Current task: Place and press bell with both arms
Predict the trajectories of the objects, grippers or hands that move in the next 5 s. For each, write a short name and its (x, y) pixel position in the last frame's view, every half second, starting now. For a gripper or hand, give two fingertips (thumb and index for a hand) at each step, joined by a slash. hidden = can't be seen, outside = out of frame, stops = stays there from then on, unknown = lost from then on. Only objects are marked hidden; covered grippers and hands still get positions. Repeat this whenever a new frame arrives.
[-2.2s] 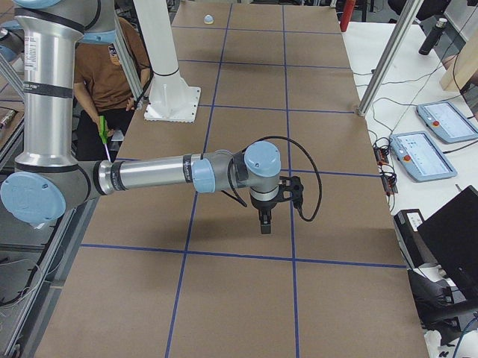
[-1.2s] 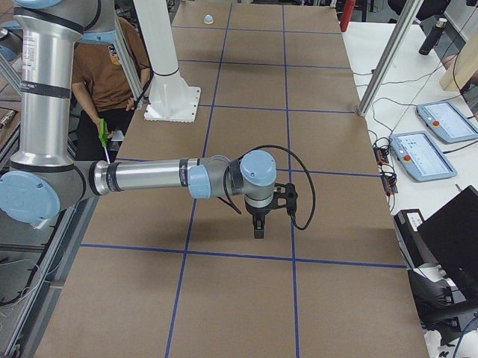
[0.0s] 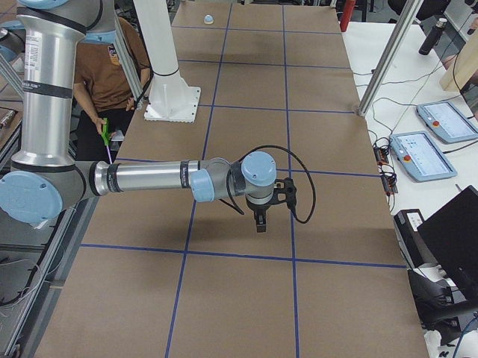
human hand on the right: (128, 109)/(112, 136) (129, 108)/(117, 127) (129, 106)/(123, 117) (129, 105)/(127, 110) stops
robot's left gripper: outside/(243, 2) (236, 5)/(232, 11) (224, 7)/(220, 12) (219, 7)/(215, 13) (216, 8)/(214, 14) (215, 10)/(214, 16) (215, 13)/(213, 19) (214, 13)/(212, 19) (213, 14)/(210, 20) stops
robot's right gripper: (257, 201)/(260, 226) (258, 199)/(262, 224) (258, 198)/(262, 222) (257, 197)/(262, 220) (257, 196)/(262, 220) (258, 195)/(263, 219) stops

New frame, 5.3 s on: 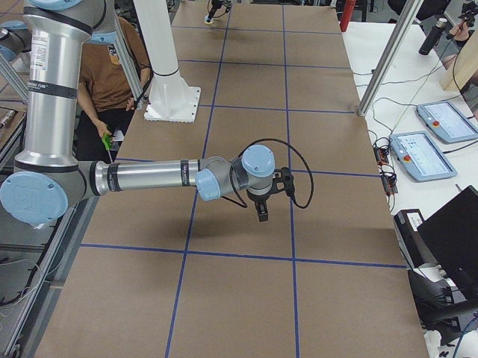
small blue and white bell: (208, 19) (208, 20) (208, 20) (208, 20) (206, 20) (210, 21) (223, 26) (240, 32) (254, 39) (264, 65) (264, 88)
robot's left gripper: (210, 15)/(207, 21) (210, 16)/(206, 21) (210, 16)/(206, 22) (208, 18)/(205, 22) (206, 19)/(204, 22) (209, 21)/(206, 23) (221, 24)/(218, 26) (235, 29)/(232, 32) (256, 37)/(253, 42) (268, 62)/(266, 68) (265, 93)/(264, 101)
robot's right gripper: (256, 192)/(262, 216) (256, 193)/(261, 216) (256, 193)/(261, 216) (256, 192)/(261, 215) (256, 192)/(262, 215) (256, 192)/(261, 216) (256, 193)/(261, 217) (255, 195)/(260, 218) (255, 197)/(260, 221) (256, 200)/(260, 223) (255, 202)/(260, 226)

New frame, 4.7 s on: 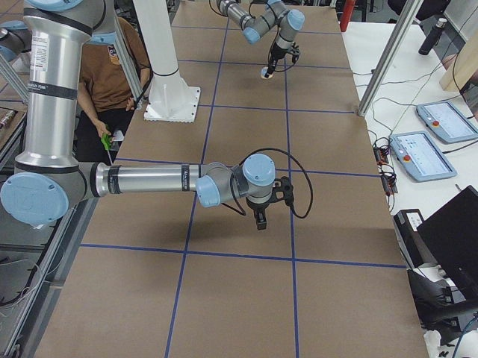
small blue and white bell: (267, 73) (263, 95) (263, 104) (263, 104) stops
robot's left gripper: (267, 73)/(266, 80) (263, 97)/(262, 106) (263, 100)/(262, 108) (263, 100)/(262, 109) (265, 99)/(264, 109) (279, 79)/(279, 89) (278, 56)/(278, 64) (278, 45)/(277, 52) stops
robot's right gripper: (256, 200)/(260, 224) (255, 203)/(260, 226) (255, 202)/(259, 226) (257, 200)/(261, 223) (258, 197)/(263, 220) (281, 168)/(284, 187) (276, 122)/(275, 136) (267, 103)/(265, 109) (263, 104)/(263, 104) stops

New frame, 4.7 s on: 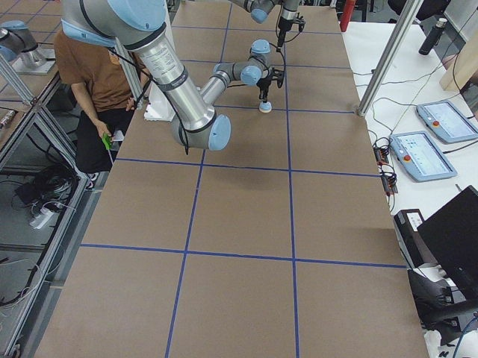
human hand on the right: (129, 105)/(127, 110) (129, 105)/(127, 110) (129, 105)/(127, 110) (129, 106)/(125, 113) (129, 107)/(118, 123) (129, 109)/(111, 132) (128, 109)/(109, 134) stops
robot's left gripper: (278, 45)/(277, 52) (278, 45)/(277, 52) (278, 45)/(277, 52) (278, 44)/(277, 51) (277, 32)/(275, 39) (273, 10)/(269, 16) outside/(267, 4) outside/(268, 1) outside outside outside
robot's right gripper: (264, 103)/(264, 103) (265, 103)/(265, 103) (265, 101)/(265, 101) (269, 112)/(269, 112) (272, 155)/(272, 155) (267, 202)/(267, 202) (265, 217)/(267, 228) (267, 209)/(271, 233) stops

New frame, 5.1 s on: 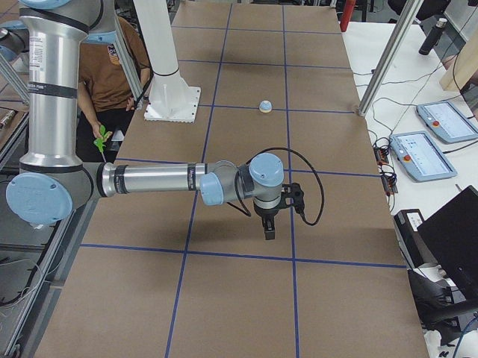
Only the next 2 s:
robot's right gripper: (265, 210)/(269, 234) (263, 210)/(266, 235) (266, 205)/(271, 230) (270, 203)/(275, 227) (272, 203)/(278, 227)

